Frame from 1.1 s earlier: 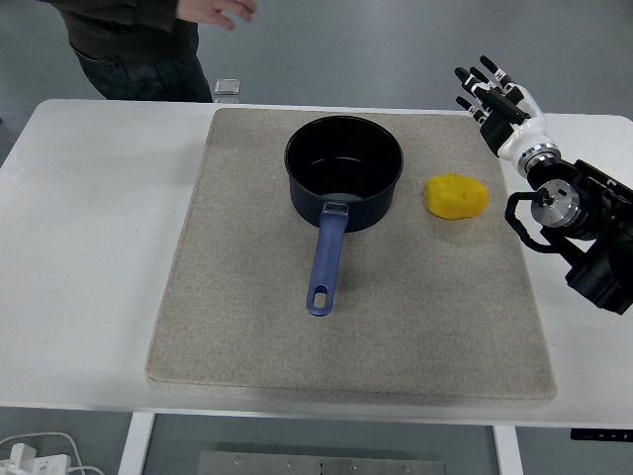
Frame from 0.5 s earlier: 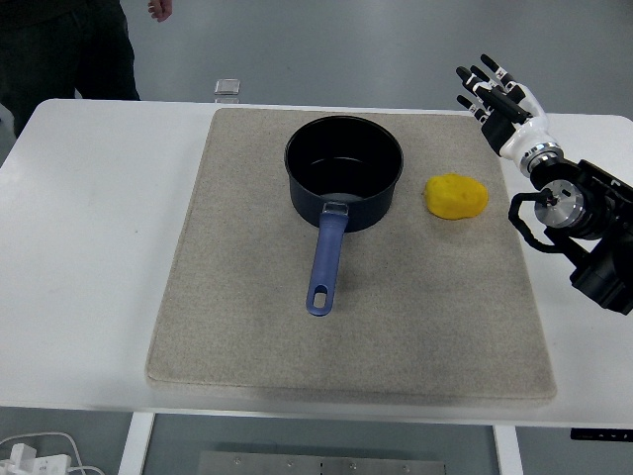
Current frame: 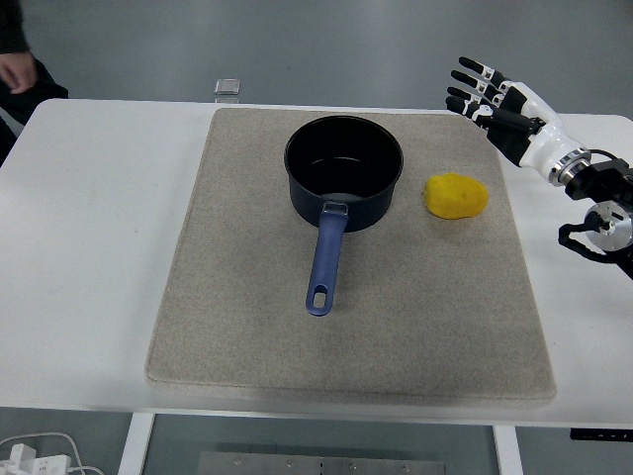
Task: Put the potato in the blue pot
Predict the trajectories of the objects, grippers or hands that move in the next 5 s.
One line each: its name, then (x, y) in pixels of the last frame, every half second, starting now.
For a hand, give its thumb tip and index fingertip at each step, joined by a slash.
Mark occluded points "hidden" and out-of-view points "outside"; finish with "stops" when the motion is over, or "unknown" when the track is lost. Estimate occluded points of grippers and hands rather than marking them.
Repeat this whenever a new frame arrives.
yellow potato: (456, 196) (456, 196) (456, 196) (456, 196) (456, 196) (456, 196) (456, 196) (457, 197) (457, 188) (450, 156) (414, 118)
black and white robot hand (right): (448, 101)/(461, 60) (422, 165)/(423, 102) (422, 205)/(413, 138) (439, 209)/(431, 143) (441, 212)/(433, 148) (440, 216)/(432, 153) (438, 220)/(428, 169) (440, 216)/(431, 176) (441, 207)/(433, 167) (434, 175)/(428, 133) (397, 139)/(391, 95)

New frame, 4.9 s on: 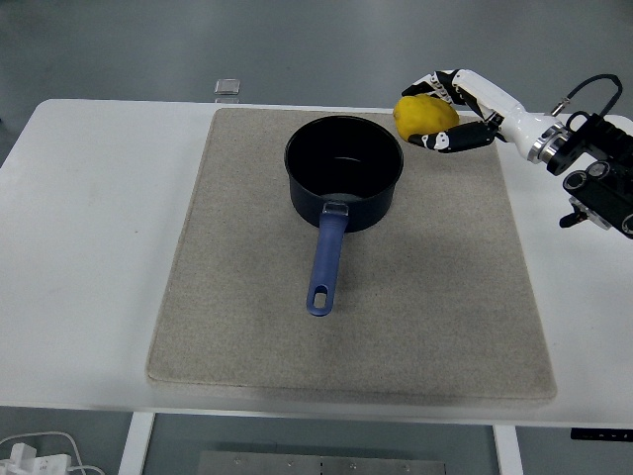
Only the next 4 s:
yellow potato: (425, 118) (361, 122) (352, 129) (340, 141) (341, 146) (334, 179) (338, 178) stops
black and white robot hand (right): (408, 139)/(403, 94) (344, 144)/(336, 97) (335, 149)/(328, 104) (324, 161)/(317, 117) (328, 156)/(323, 108) (344, 140)/(346, 83) (398, 82)/(413, 53) (424, 68)/(442, 57) (428, 68)/(448, 58)

